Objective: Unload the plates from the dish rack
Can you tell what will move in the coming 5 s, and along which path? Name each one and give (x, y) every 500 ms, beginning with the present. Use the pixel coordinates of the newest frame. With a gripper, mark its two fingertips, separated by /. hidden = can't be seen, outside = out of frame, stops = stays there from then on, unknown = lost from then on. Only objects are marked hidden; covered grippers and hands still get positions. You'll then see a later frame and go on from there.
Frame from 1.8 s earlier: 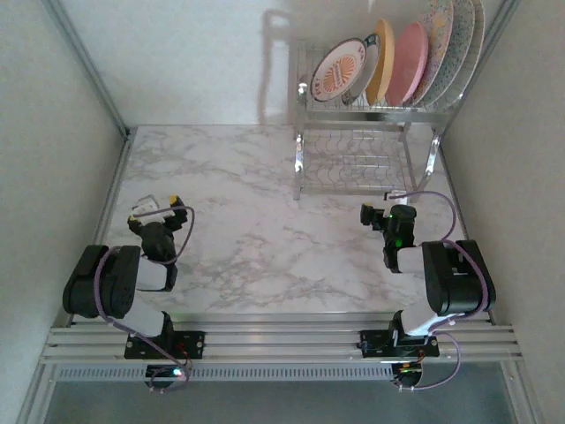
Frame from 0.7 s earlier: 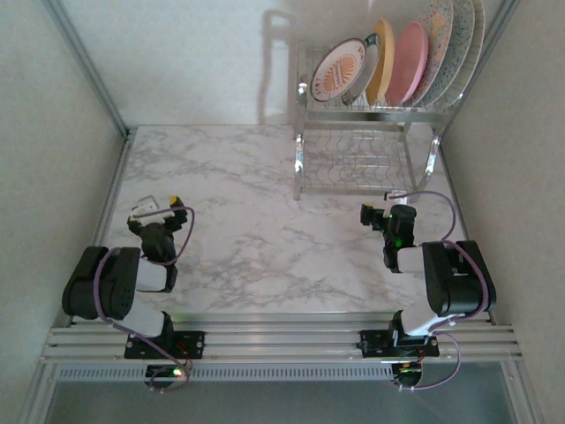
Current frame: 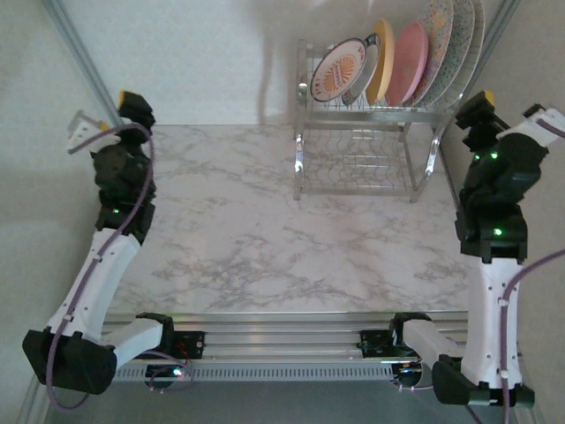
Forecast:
robot's left gripper: (103, 122)/(124, 94) (183, 110)/(202, 84) (239, 123)/(268, 111) (243, 108)/(270, 103) (247, 95)/(272, 92) (249, 90)/(272, 87) stops
robot's right gripper: (487, 96)/(523, 127) (456, 111)/(492, 137) (443, 123)/(476, 130) (453, 108)/(484, 108) (460, 94)/(483, 94) (455, 81)/(469, 80) (454, 80)/(464, 80) (460, 77)/(463, 77) (462, 76)/(464, 76) (465, 75)/(467, 76) (472, 69)/(474, 69)

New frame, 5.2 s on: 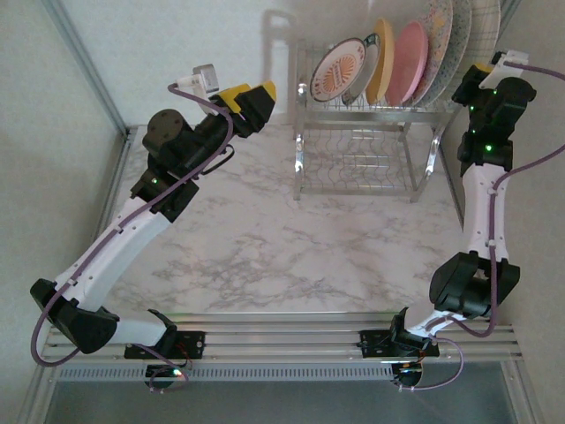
plaid plate: (463, 44) (472, 40) (491, 32) (523, 48) (508, 115) (462, 137) (416, 160) (370, 182) (361, 184) (343, 192) (291, 199)
robot's left gripper: (250, 86)/(272, 85) (250, 86)/(272, 85) (251, 87)/(274, 86) (259, 91)/(280, 90) (288, 112)/(305, 108) (302, 164)/(316, 154) (313, 206)/(325, 190) (322, 202)/(329, 188) (328, 185)/(328, 185) (306, 194)/(306, 194) (244, 210)/(245, 210)
robot's right gripper: (477, 66)/(478, 67) (489, 62)/(491, 62) (507, 57)/(508, 57) (533, 74)/(534, 74) (516, 150)/(517, 151) (468, 204)/(469, 205) (415, 205)/(415, 206) (393, 198)/(393, 199) (385, 193)/(385, 194) (395, 185)/(402, 214) (358, 190)/(367, 217)

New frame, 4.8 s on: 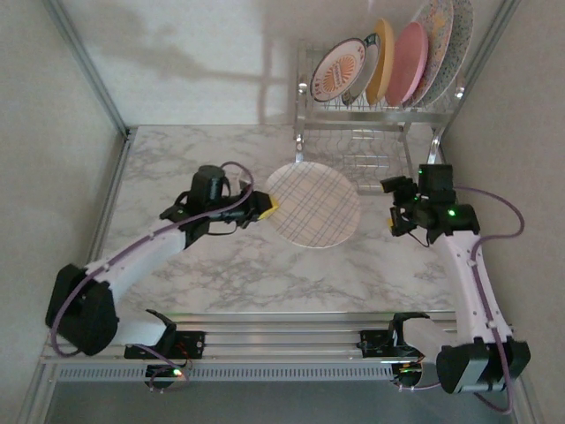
plaid plate: (312, 205) (261, 189) (229, 172) (227, 165) (226, 168) stops
robot's left gripper: (276, 205)/(276, 205) (212, 204)/(213, 204) (206, 191)/(206, 191) (206, 180)/(206, 179) (205, 182)/(205, 182) (204, 188)/(207, 177) (202, 193)/(207, 178) (199, 202)/(211, 179) (229, 169)/(244, 148) (236, 146)/(250, 128) (244, 110)/(255, 103)
robot's right gripper: (383, 189)/(389, 218) (335, 177)/(347, 201) (306, 188)/(330, 184) (300, 191)/(326, 180) (289, 183)/(316, 168) (290, 172)/(319, 156) (340, 105)/(384, 99) (422, 69)/(468, 78) (473, 62)/(493, 76) (458, 52)/(476, 60) (453, 55)/(465, 60)

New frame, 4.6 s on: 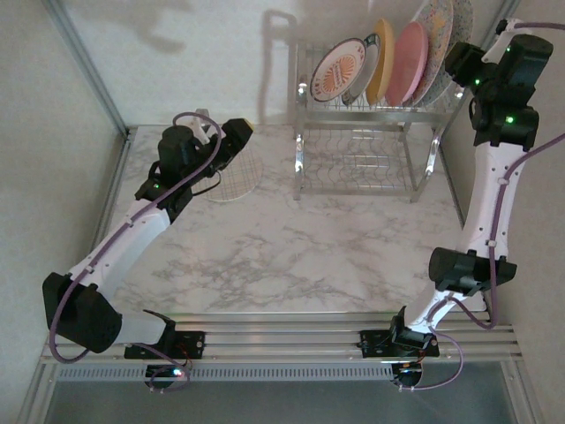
gray speckled plate: (444, 49) (444, 49) (444, 49) (442, 48) (442, 46) (449, 41) (469, 35) (487, 72) (453, 132) (386, 190) (358, 184)
robot's left gripper: (237, 144)/(251, 127) (245, 100)/(255, 98) (254, 83)/(268, 94) (256, 84)/(270, 95) (256, 84)/(270, 95) (257, 84)/(272, 95) (258, 85)/(272, 95) (269, 100)/(281, 108) (292, 142)/(303, 144) (307, 185)/(322, 180) (296, 197)/(309, 185)
robot's right gripper: (458, 50)/(475, 57) (453, 55)/(464, 59) (455, 57)/(459, 58) (454, 56)/(457, 56) (453, 54)/(455, 54) (467, 47)/(468, 47) (494, 37)/(495, 37) (516, 78)/(517, 79) (479, 169)/(479, 171) (414, 204)/(415, 205) (385, 196)/(385, 197)

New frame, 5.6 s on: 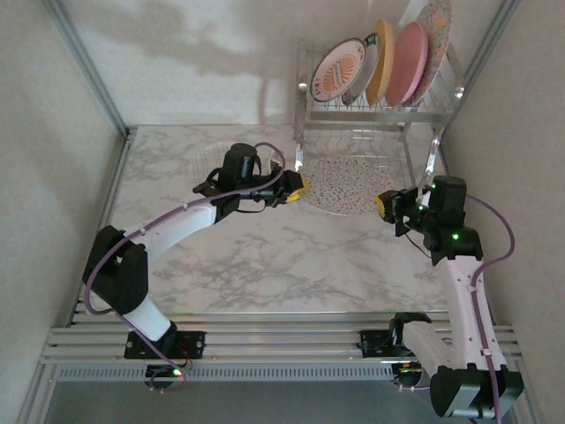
gray speckled plate: (348, 185) (330, 186) (313, 187) (259, 181) (220, 180) (217, 176) (220, 174) stops
robot's left gripper: (305, 190)/(308, 187) (307, 191)/(309, 188) (305, 190)/(305, 189) (233, 195)/(233, 194) (200, 201)/(200, 200) (203, 189)/(203, 188) (208, 189)/(208, 188) (209, 189)/(210, 187) (209, 189)/(212, 178) (205, 192)/(211, 177) (200, 194)/(208, 176)
robot's right gripper: (376, 199)/(376, 200) (372, 197)/(372, 198) (371, 195)/(374, 210) (363, 190)/(378, 205) (303, 208)/(329, 187) (284, 202)/(310, 177) (283, 201)/(309, 177) (282, 199)/(309, 175) (282, 198)/(310, 174) (281, 197)/(309, 173) (282, 191)/(312, 168)

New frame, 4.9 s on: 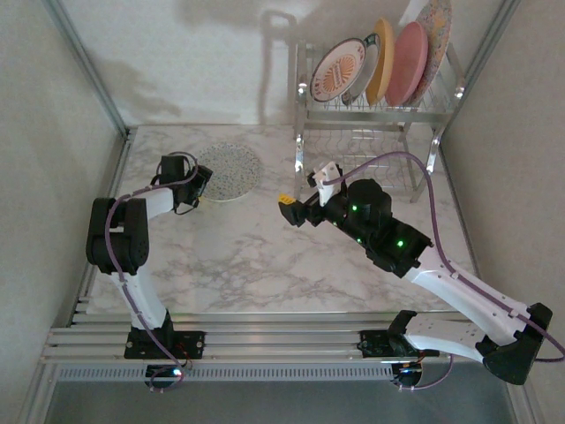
pink floral plate: (428, 49) (428, 49) (428, 49) (428, 49) (428, 49) (428, 49) (426, 49) (426, 48) (427, 46) (436, 39) (459, 26)
robot's left gripper: (201, 194)/(209, 176) (197, 197)/(208, 176) (196, 175)/(208, 152) (227, 135)/(240, 120) (228, 106)/(240, 103) (226, 97)/(238, 96) (221, 88)/(232, 88) stops
robot's right gripper: (281, 195)/(310, 171) (311, 147)/(350, 130) (428, 67)/(465, 78) (442, 44)/(466, 53) (441, 39)/(456, 44) (438, 43)/(445, 45) (441, 43)/(443, 44) (435, 41)/(438, 42) (437, 39)/(439, 39) (455, 24)/(457, 24) (485, 14)/(488, 15)

